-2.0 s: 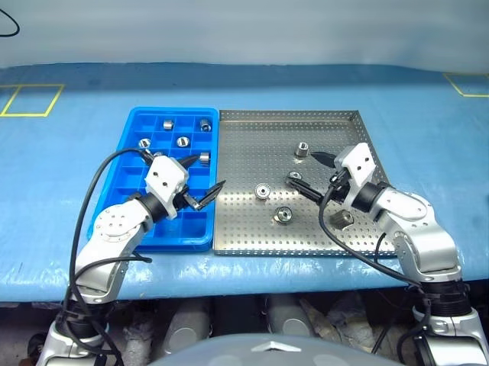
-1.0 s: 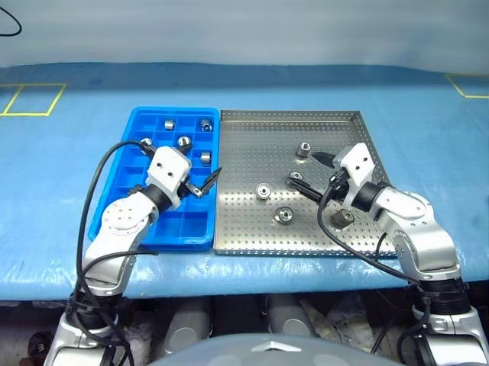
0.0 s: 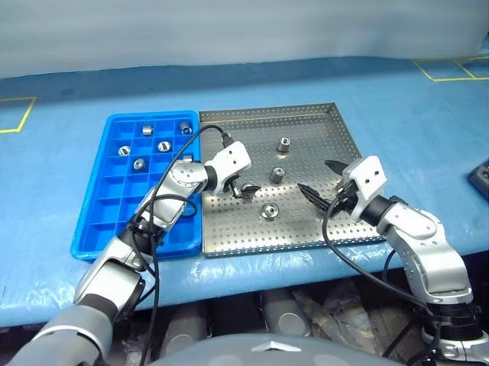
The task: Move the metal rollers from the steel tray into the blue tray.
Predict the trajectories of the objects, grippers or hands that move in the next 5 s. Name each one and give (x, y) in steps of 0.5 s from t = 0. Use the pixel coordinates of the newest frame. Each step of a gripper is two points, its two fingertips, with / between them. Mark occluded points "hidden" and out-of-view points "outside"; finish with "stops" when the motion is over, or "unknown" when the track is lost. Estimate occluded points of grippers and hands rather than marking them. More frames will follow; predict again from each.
metal roller: (248, 190) (240, 188) (238, 185) (221, 160) (147, 160) (132, 167) (144, 166) (147, 166) (144, 170) (123, 182) (100, 195)
metal roller: (270, 211) (263, 209) (261, 209) (264, 209) (281, 214) (303, 221) (301, 221) (300, 220) (293, 218) (277, 213) (260, 208)
metal roller: (277, 175) (268, 173) (267, 173) (270, 173) (274, 175) hidden hidden hidden hidden hidden (265, 172)
metal roller: (284, 145) (274, 143) (273, 143) (276, 143) (300, 150) (329, 158) (327, 157) (326, 156) (316, 154) (294, 148) (270, 142)
metal roller: (324, 208) (317, 205) (316, 204) (319, 204) hidden hidden hidden hidden hidden hidden (316, 202)
metal roller: (345, 185) (336, 181) (334, 181) (335, 181) hidden (393, 214) hidden (388, 210) (379, 205) (357, 192) (332, 178)
left gripper: (244, 162)/(261, 187) (239, 173)/(253, 190) (238, 175)/(250, 186) (222, 152)/(233, 163) (146, 153)/(159, 163) (130, 159)/(146, 166) (143, 159)/(157, 165) (144, 159)/(158, 165) (165, 159)/(185, 173) (219, 175)/(236, 198) (260, 188)/(277, 220)
right gripper: (324, 162)/(297, 184) (325, 162)/(298, 183) (323, 160)/(296, 183) (307, 158)/(282, 183) (266, 156)/(249, 187) (246, 154)/(234, 188) (248, 156)/(236, 190) (250, 157)/(236, 191) (263, 162)/(248, 194) (295, 172)/(275, 202) (320, 180)/(297, 208)

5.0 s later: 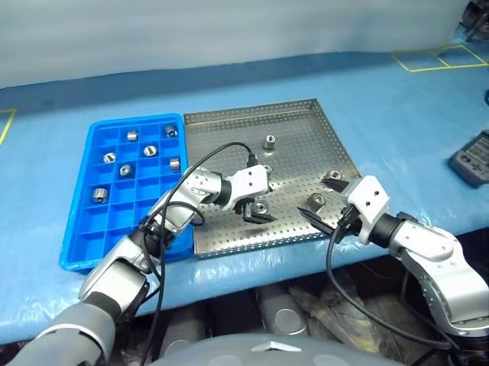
metal roller: (100, 195) (89, 202) (92, 201) (93, 200) hidden (150, 169) (152, 168) (155, 166) (128, 178) (99, 196) (82, 208)
metal roller: (260, 208) (252, 207) (254, 205) (241, 188) (163, 187) (132, 205) (126, 209) (138, 214) hidden (92, 252) (78, 266)
metal roller: (265, 172) (257, 171) (258, 171) (260, 172) (274, 174) hidden hidden hidden (291, 179) (265, 176) (249, 178)
metal roller: (270, 142) (260, 141) (262, 141) (264, 141) (296, 148) (322, 155) (324, 156) (325, 157) (300, 149) (270, 143) (253, 141)
metal roller: (316, 202) (307, 198) (309, 199) (310, 200) hidden hidden hidden hidden hidden (315, 204) (302, 197)
metal roller: (332, 178) (323, 174) (325, 175) (327, 175) (359, 192) (384, 208) (387, 210) hidden (363, 195) hidden (316, 172)
left gripper: (260, 188)/(277, 220) (251, 197)/(262, 221) (251, 197)/(261, 215) (238, 180)/(248, 196) (157, 180)/(171, 194) (125, 198)/(142, 210) (120, 201)/(138, 213) (164, 147)/(188, 167) (241, 137)/(258, 157) (256, 159)/(270, 176) (252, 168)/(266, 181)
right gripper: (320, 180)/(297, 208) (314, 179)/(290, 207) (310, 175)/(287, 204) (292, 180)/(274, 208) (270, 175)/(256, 206) (257, 173)/(246, 207) (254, 176)/(245, 210) (263, 169)/(251, 203) (290, 175)/(272, 205) (297, 177)/(275, 206) (298, 177)/(276, 205)

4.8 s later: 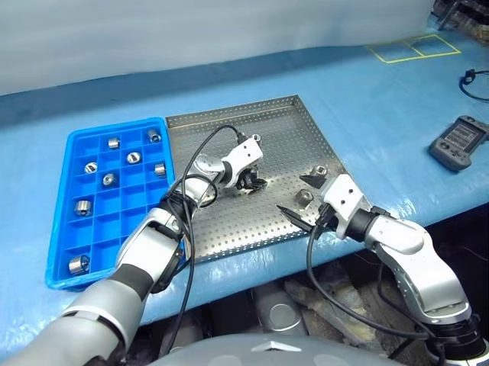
metal roller: (83, 207) (80, 210) (80, 210) hidden (144, 171) hidden hidden hidden (132, 176) stops
metal roller: (79, 265) (77, 267) (77, 267) hidden (128, 222) (128, 222) hidden hidden hidden hidden hidden
metal roller: (251, 178) (247, 178) (230, 169) (175, 159) (145, 191) (152, 193) hidden hidden hidden hidden hidden
metal roller: (254, 141) (251, 140) (253, 140) (278, 143) (316, 152) (315, 152) (312, 151) (308, 150) (304, 149) stops
metal roller: (318, 173) (314, 171) (316, 172) (342, 181) (380, 204) hidden hidden hidden hidden hidden (368, 195)
left gripper: (253, 168)/(267, 182) (251, 169)/(264, 180) (236, 161)/(248, 171) (182, 148)/(199, 156) (151, 178)/(165, 186) (157, 181)/(171, 187) (171, 180)/(186, 191) (187, 179)/(204, 196) (203, 177)/(222, 201) (201, 176)/(220, 202) (199, 176)/(219, 202)
right gripper: (299, 177)/(277, 205) (298, 176)/(276, 204) (294, 174)/(273, 203) (274, 175)/(258, 207) (260, 175)/(247, 209) (262, 176)/(249, 210) (278, 166)/(260, 193) (297, 153)/(275, 172) (317, 140)/(289, 151) (320, 143)/(289, 149) (318, 145)/(293, 150)

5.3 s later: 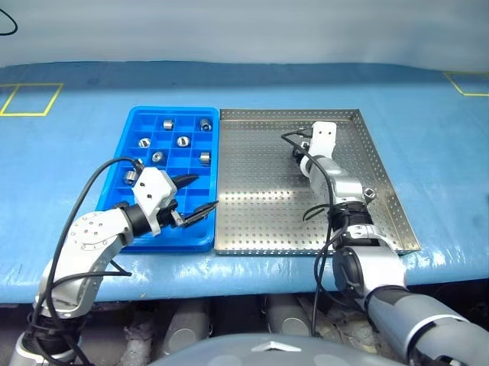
metal roller: (131, 177) (132, 177) (137, 174) (145, 170) (146, 169) (147, 169) (146, 169) (122, 180) (107, 190) stops
metal roller: hidden hidden hidden (129, 219) (131, 218) (131, 218) hidden hidden (98, 242) (99, 242) hidden
metal roller: hidden hidden (157, 202) (163, 199) (164, 198) (164, 198) (168, 196) hidden (130, 216) stops
metal roller: (304, 148) (292, 146) (237, 145) (200, 163) (187, 168) (193, 174) (193, 174) (171, 178) (157, 185) stops
metal roller: hidden hidden hidden (355, 226) (355, 228) (355, 229) hidden (335, 216) (322, 205) (322, 205) (310, 196)
metal roller: (368, 195) (368, 196) (373, 200) (378, 206) (380, 208) (381, 209) (387, 213) hidden (339, 184) stops
left gripper: (199, 176)/(219, 201) (184, 178)/(205, 201) (141, 188)/(168, 206) (139, 207)/(167, 222) (140, 211)/(168, 226) (146, 204)/(175, 221) (183, 182)/(209, 203) (238, 175)/(253, 204) (258, 182)/(272, 212) (258, 183)/(271, 213) (243, 184)/(258, 213)
right gripper: (314, 146)/(296, 152) (300, 142)/(283, 150) (240, 138)/(225, 150) (204, 155)/(191, 170) (191, 159)/(177, 173) (204, 152)/(185, 170) (272, 148)/(250, 167) (342, 172)/(315, 188) (348, 181)/(328, 188) (336, 191)/(316, 197) (318, 186)/(301, 195)

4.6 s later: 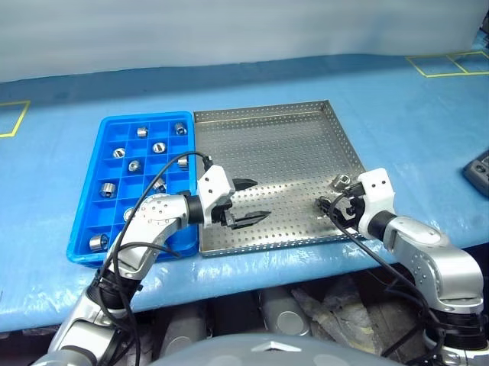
metal roller: (109, 190) (110, 189) (111, 188) (118, 184) (127, 179) (137, 173) (146, 169) (148, 168) hidden (120, 183) (110, 188)
metal roller: (99, 242) hidden hidden hidden hidden hidden (130, 217) (133, 216) hidden hidden (100, 241)
metal roller: (131, 215) (133, 214) (134, 213) hidden hidden hidden (164, 198) (166, 197) hidden hidden (133, 214)
metal roller: (159, 185) (160, 184) (162, 183) (167, 181) (176, 179) (185, 176) (192, 174) (194, 173) (190, 175) hidden (160, 184)
metal roller: (322, 205) (306, 193) (290, 182) (261, 170) (230, 186) (199, 201) (175, 215) (181, 222) (175, 227) hidden hidden
metal roller: (340, 183) (342, 184) (345, 184) (353, 188) (362, 195) (372, 202) (379, 208) (381, 210) hidden hidden (346, 183)
left gripper: (258, 183)/(271, 213) (239, 185)/(255, 213) (221, 186)/(238, 213) (190, 187)/(211, 210) (167, 198)/(192, 218) (144, 209)/(173, 226) (128, 216)/(159, 231) (137, 208)/(167, 225) (202, 164)/(223, 190) (242, 169)/(258, 197) (261, 177)/(273, 208)
right gripper: (334, 194)/(316, 201) (315, 184)/(298, 193) (295, 174)/(280, 185) (264, 163)/(250, 178) (233, 177)/(221, 195) (202, 192)/(191, 211) (178, 200)/(169, 223) (179, 186)/(171, 211) (298, 148)/(279, 159) (339, 164)/(315, 170) (356, 174)/(332, 180)

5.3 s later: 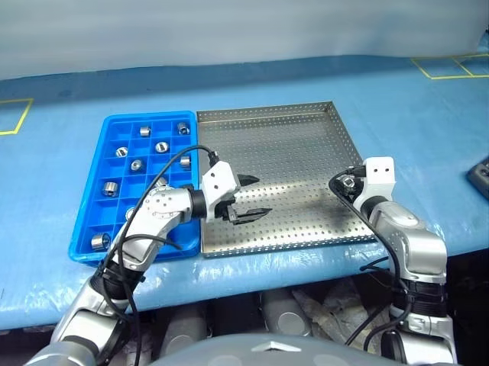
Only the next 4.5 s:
metal roller: (110, 188) (112, 188) (110, 189) (129, 179) (152, 169) (148, 170) (143, 171) hidden hidden (128, 178)
metal roller: (100, 241) (102, 241) hidden hidden (134, 215) hidden hidden hidden hidden hidden
metal roller: (133, 214) (134, 213) hidden (150, 205) (169, 196) (165, 198) (161, 199) hidden hidden hidden
metal roller: (160, 184) (162, 183) (160, 184) hidden (198, 173) (194, 174) (190, 174) (184, 177) (180, 178) (177, 178)
metal roller: hidden hidden (155, 239) hidden (186, 223) (182, 224) (179, 225) (174, 228) (171, 229) (169, 230)
metal roller: (347, 183) (345, 184) (304, 164) (256, 165) (215, 177) (210, 188) (206, 199) (200, 202) (197, 203) (195, 204)
left gripper: (260, 179)/(272, 209) (258, 179)/(270, 209) (229, 187)/(243, 216) (184, 190)/(206, 216) (135, 197)/(167, 218) (147, 184)/(177, 204) (160, 170)/(188, 190) (174, 161)/(199, 182) (181, 162)/(206, 182) (188, 162)/(212, 181)
right gripper: (356, 176)/(335, 185) (352, 177)/(334, 188) (311, 158)/(292, 168) (261, 159)/(245, 172) (217, 169)/(206, 186) (253, 158)/(236, 175) (290, 147)/(266, 165) (307, 144)/(281, 162) (305, 145)/(279, 164) (303, 146)/(277, 166)

